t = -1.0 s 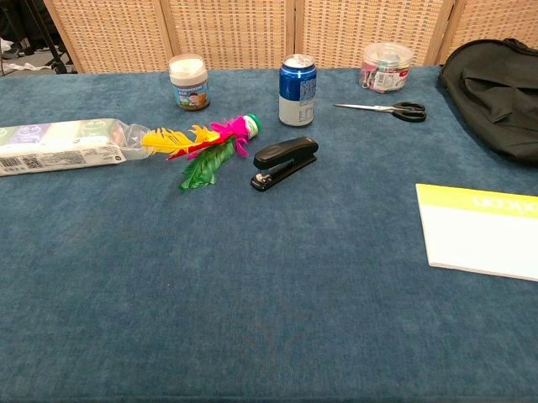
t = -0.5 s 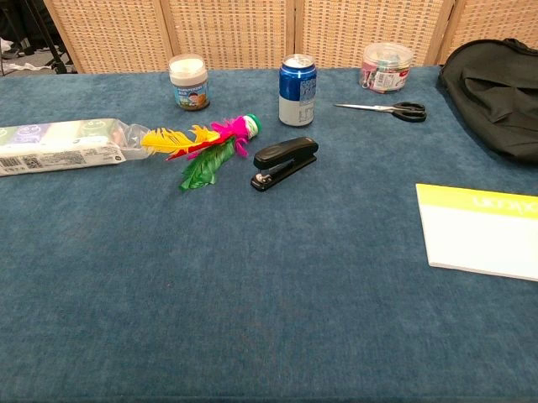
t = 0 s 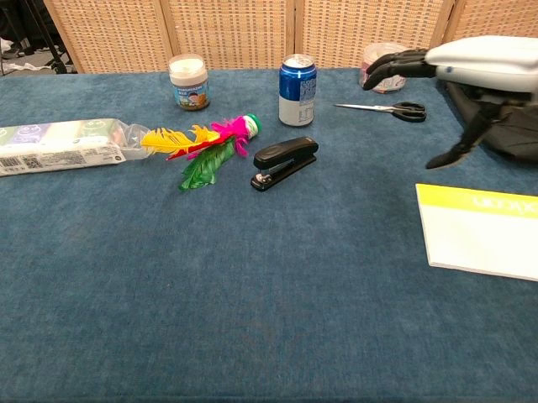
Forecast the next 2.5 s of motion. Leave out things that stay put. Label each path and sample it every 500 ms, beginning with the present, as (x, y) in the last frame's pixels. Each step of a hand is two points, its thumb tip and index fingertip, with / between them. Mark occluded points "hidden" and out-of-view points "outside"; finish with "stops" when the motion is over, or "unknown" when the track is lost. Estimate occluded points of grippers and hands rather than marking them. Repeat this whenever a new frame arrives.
black stapler: (285, 163) (285, 163) (284, 158) (292, 131) (402, 123) (497, 180)
five-fingered robot hand: (427, 166)/(365, 88) (344, 163)/(304, 118) (303, 153)/(281, 136) (308, 124)/(292, 115) (428, 114)/(404, 104) (522, 173)/(503, 159)

